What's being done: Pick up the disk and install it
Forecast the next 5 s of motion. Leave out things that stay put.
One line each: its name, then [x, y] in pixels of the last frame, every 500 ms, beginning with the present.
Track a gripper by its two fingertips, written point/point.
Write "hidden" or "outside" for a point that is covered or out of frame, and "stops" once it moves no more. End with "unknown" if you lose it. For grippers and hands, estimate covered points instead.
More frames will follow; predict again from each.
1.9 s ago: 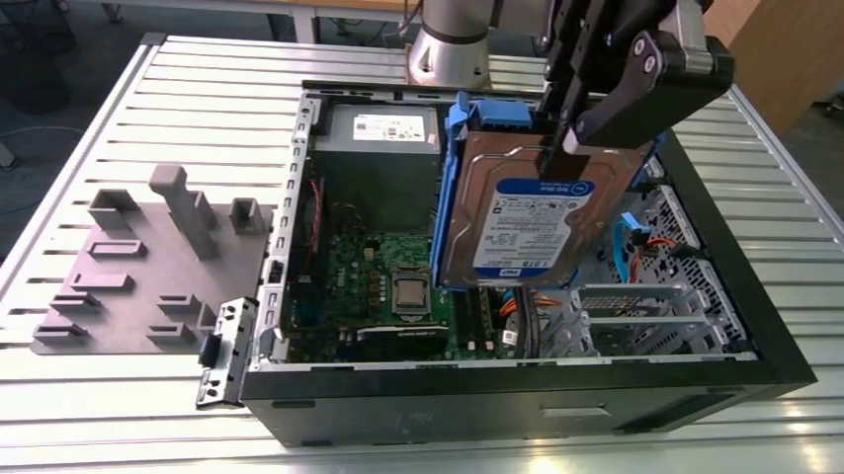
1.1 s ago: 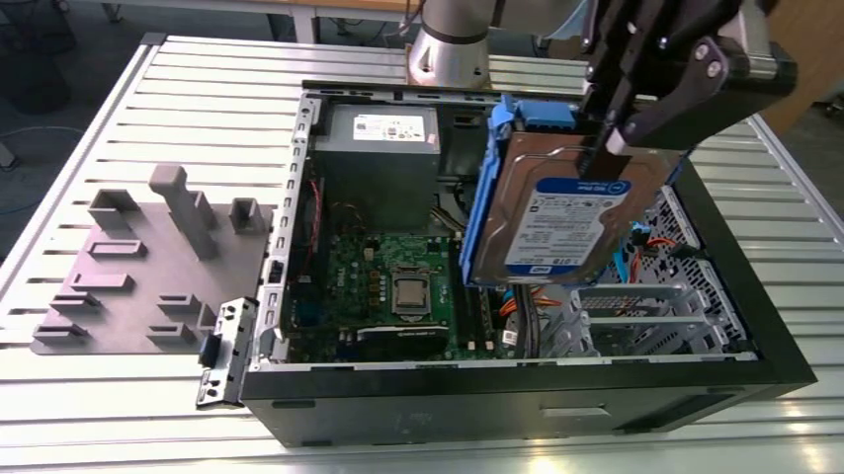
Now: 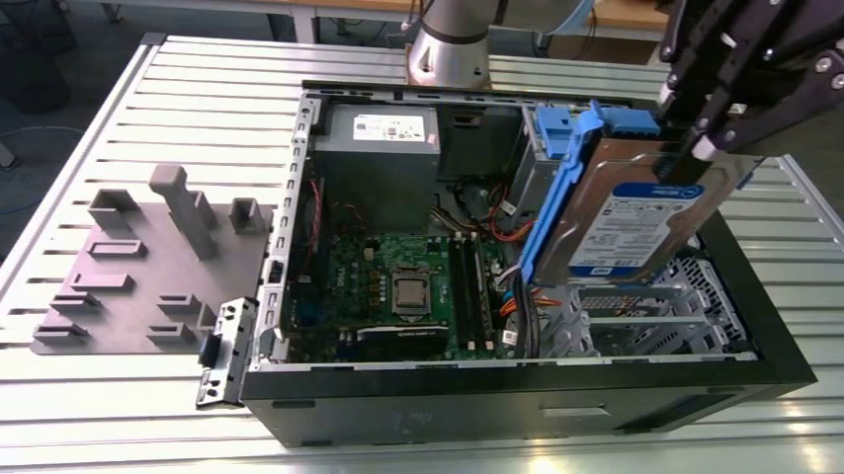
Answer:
hard disk in blue caddy: [634, 200] [661, 202] [680, 202] [689, 201] [697, 199] [698, 201] [697, 203] [696, 207] [694, 217] [692, 224] [688, 230]
gripper: [658, 147]/[674, 174] [690, 148]/[708, 175] [718, 149]/[737, 176] [734, 149]/[754, 177] [735, 146]/[755, 173] [734, 144]/[753, 172] [732, 144]/[750, 172] [735, 157]/[753, 186] [735, 169]/[753, 197] [732, 177]/[750, 206] [734, 183]/[752, 213]

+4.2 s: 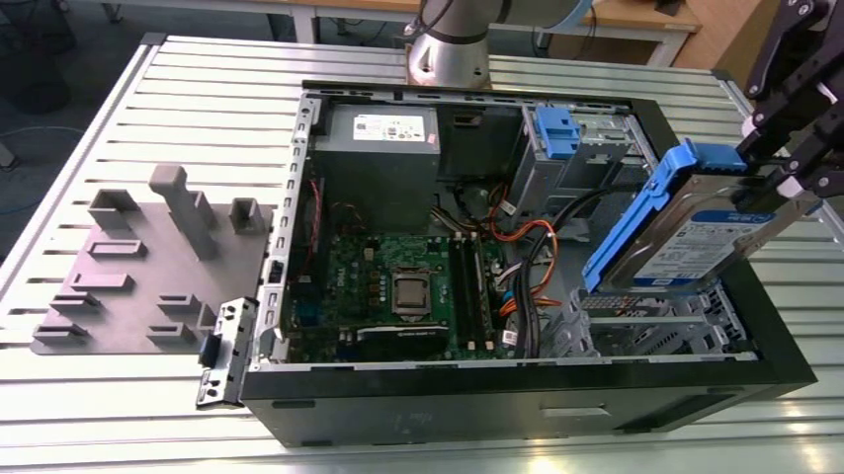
hard disk in blue caddy: [694, 221] [690, 226] [687, 232] [683, 237] [681, 241] [679, 243] [675, 249] [670, 255] [665, 262] [661, 268] [656, 273]
gripper: [734, 171]/[752, 200] [732, 179]/[750, 208] [734, 187]/[751, 217] [731, 192]/[749, 221] [728, 195]/[745, 224] [728, 196]/[745, 225] [720, 204]/[737, 233] [713, 212]/[728, 241] [706, 220]/[721, 248] [700, 227]/[714, 255] [694, 232]/[708, 260]

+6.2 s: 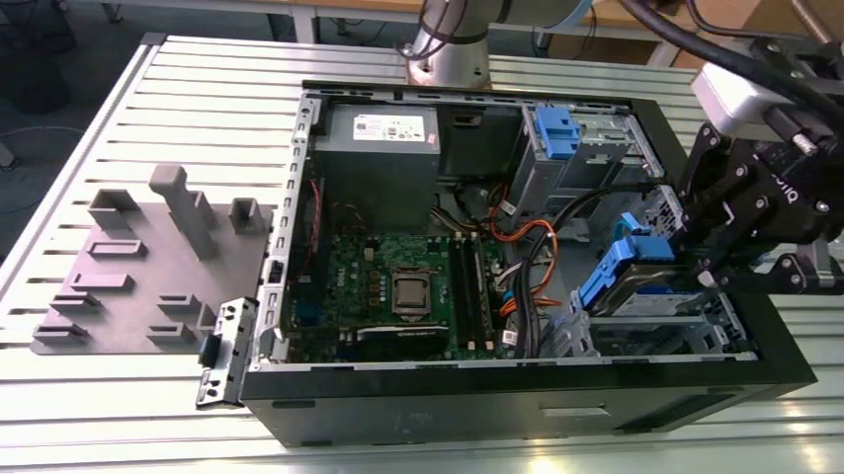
hard disk in blue caddy: [645, 286] [641, 289] [637, 294] [634, 298] [632, 301] [631, 303] [629, 306] stops
gripper: [676, 252]/[688, 279] [670, 258]/[682, 285] [665, 264]/[676, 291] [661, 269]/[672, 295] [661, 269]/[672, 295] [660, 265]/[673, 299] stops

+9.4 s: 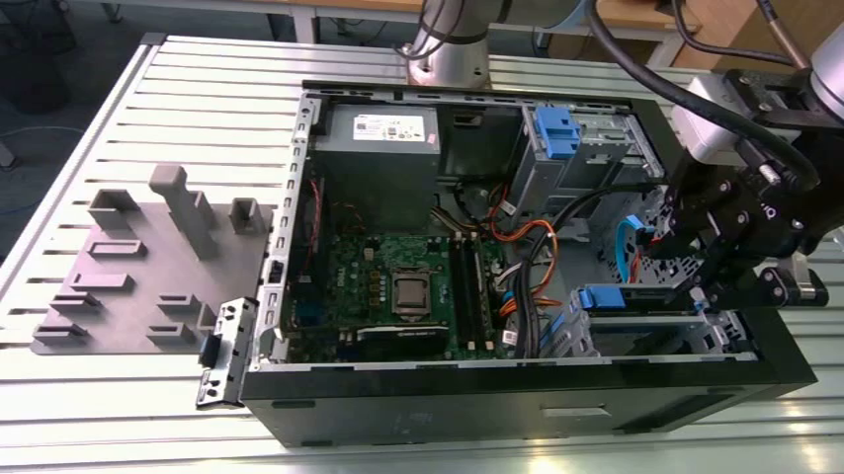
gripper: [667, 255]/[684, 295] [669, 252]/[687, 293] [672, 249]/[690, 290] [672, 249]/[690, 290] [672, 249]/[690, 290] [671, 247]/[689, 288] [669, 242]/[686, 283] [666, 238]/[684, 277] stops

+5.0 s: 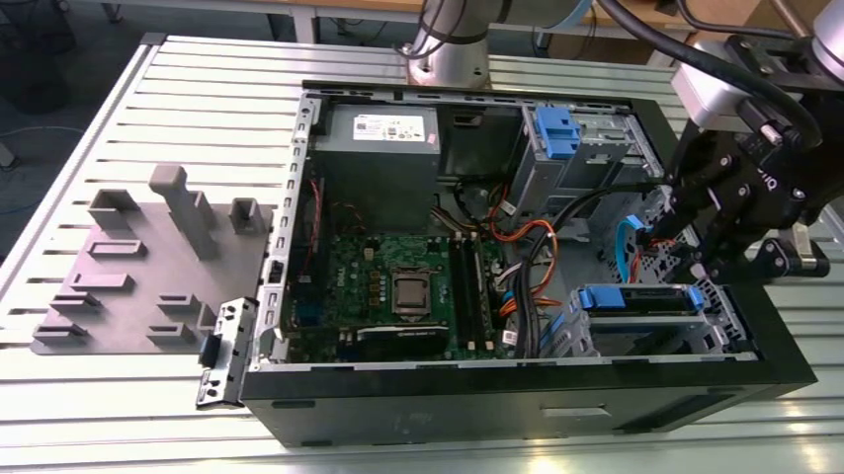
gripper: [666, 235]/[684, 275] [665, 233]/[682, 272] [663, 229]/[680, 267] [660, 228]/[677, 266] [656, 222]/[672, 259] [652, 220]/[668, 257] [648, 223]/[662, 259] stops

